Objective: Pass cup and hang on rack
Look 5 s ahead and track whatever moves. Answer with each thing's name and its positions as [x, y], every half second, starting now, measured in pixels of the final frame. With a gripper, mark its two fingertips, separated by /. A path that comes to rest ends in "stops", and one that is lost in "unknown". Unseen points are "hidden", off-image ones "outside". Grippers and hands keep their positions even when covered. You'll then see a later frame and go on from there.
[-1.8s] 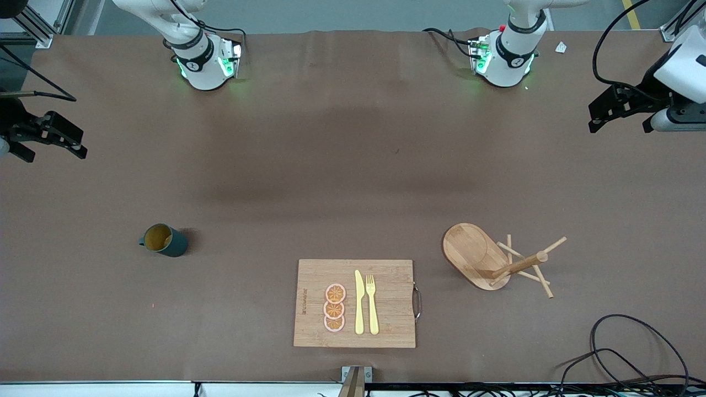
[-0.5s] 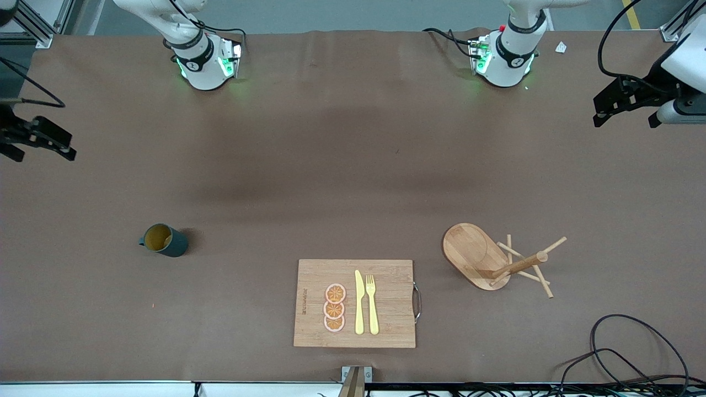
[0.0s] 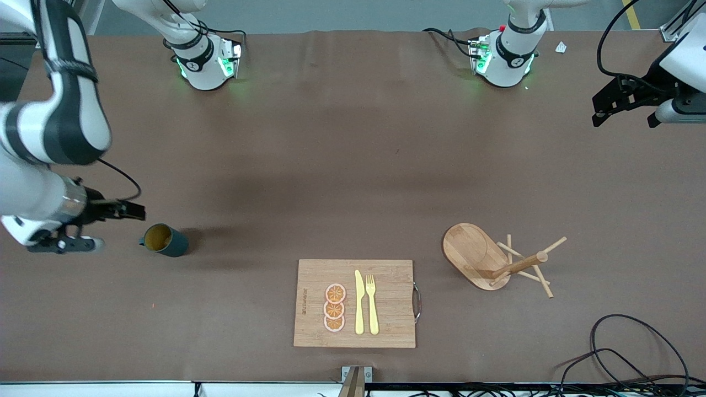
dark teal mug: [164, 240] [167, 241] [172, 246] [178, 251] [243, 245] [349, 230] [406, 211] [419, 212] stops
robot's left gripper: [596, 123]/[647, 124] [595, 124]/[646, 125] [596, 124]/[647, 124] [596, 124]/[647, 124] [596, 124]/[647, 124] [596, 124]/[646, 124] [588, 129]/[638, 129] [558, 141]/[606, 141] [517, 153]/[562, 149] [437, 165]/[477, 155] [378, 168]/[413, 154]
robot's right gripper: [104, 215]/[141, 215] [146, 239]/[176, 241] [162, 241]/[178, 242] [168, 249]/[169, 249] [246, 246]/[247, 246] [357, 229]/[358, 229] [410, 210]/[411, 210] [410, 207]/[418, 210] [365, 226]/[392, 237] [250, 269]/[283, 276] [129, 265]/[163, 275]

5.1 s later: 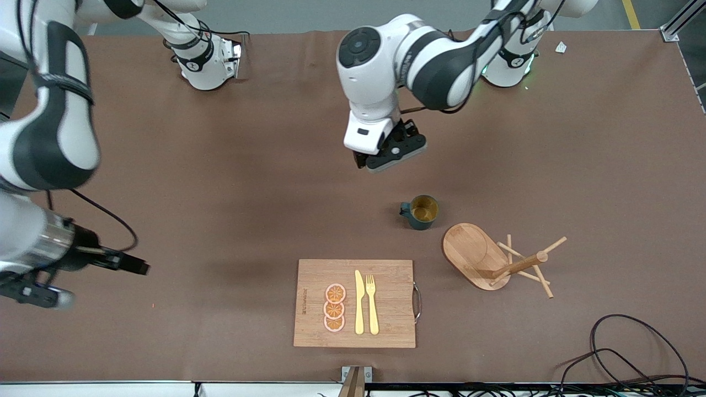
dark teal mug: [420, 212] [420, 212] [420, 212] [420, 212] [421, 211] [423, 211] [420, 215] [410, 219] [401, 223] [414, 224] [433, 225]
robot's left gripper: [373, 169]/[405, 153] [368, 187]/[391, 165] [377, 202]/[395, 180] [391, 210]/[407, 189] [402, 212]/[412, 198] [405, 211]/[411, 202] [404, 214]/[408, 209] [389, 213]/[394, 207] [380, 212]/[385, 206] [388, 213]/[392, 206] [420, 220]/[422, 212]
robot's right gripper: [106, 260]/[141, 268] [44, 212]/[87, 215] [47, 191]/[91, 194] [48, 190]/[92, 192] [37, 191]/[83, 191] [27, 188]/[75, 188] [10, 171]/[59, 171] [11, 171]/[60, 172] [9, 174]/[59, 174] stops

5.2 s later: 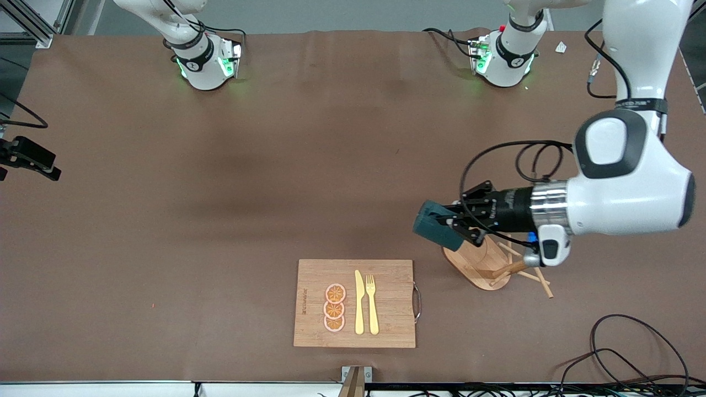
dark teal mug: [439, 225] [458, 232] [473, 238] [483, 242] [492, 246] [495, 248] [499, 250] [502, 252] stops
robot's left gripper: [439, 220]/[441, 212] [463, 229]/[465, 221] [478, 237]/[479, 229] [489, 245]/[490, 237] [499, 249]/[499, 240] [511, 252]/[511, 243] [509, 256]/[510, 240] [507, 264]/[509, 226] [477, 250]/[487, 216] [472, 246]/[496, 225] [490, 232]/[528, 221]

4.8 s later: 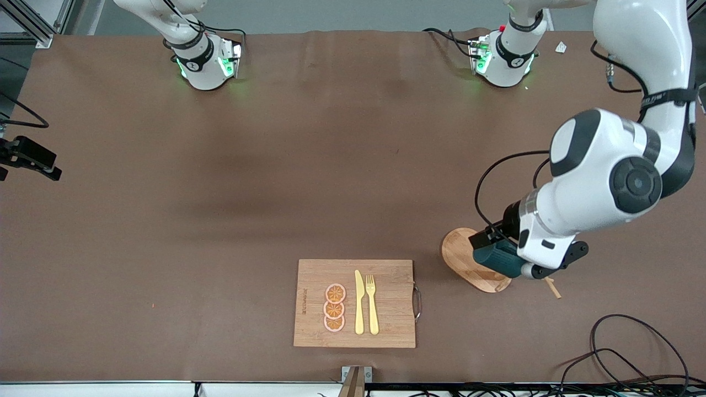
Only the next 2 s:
robot's left gripper: [474, 241]/[506, 225] [513, 217]/[555, 207] [585, 164]/[637, 162] [607, 131]/[659, 132] [603, 119]/[653, 120]

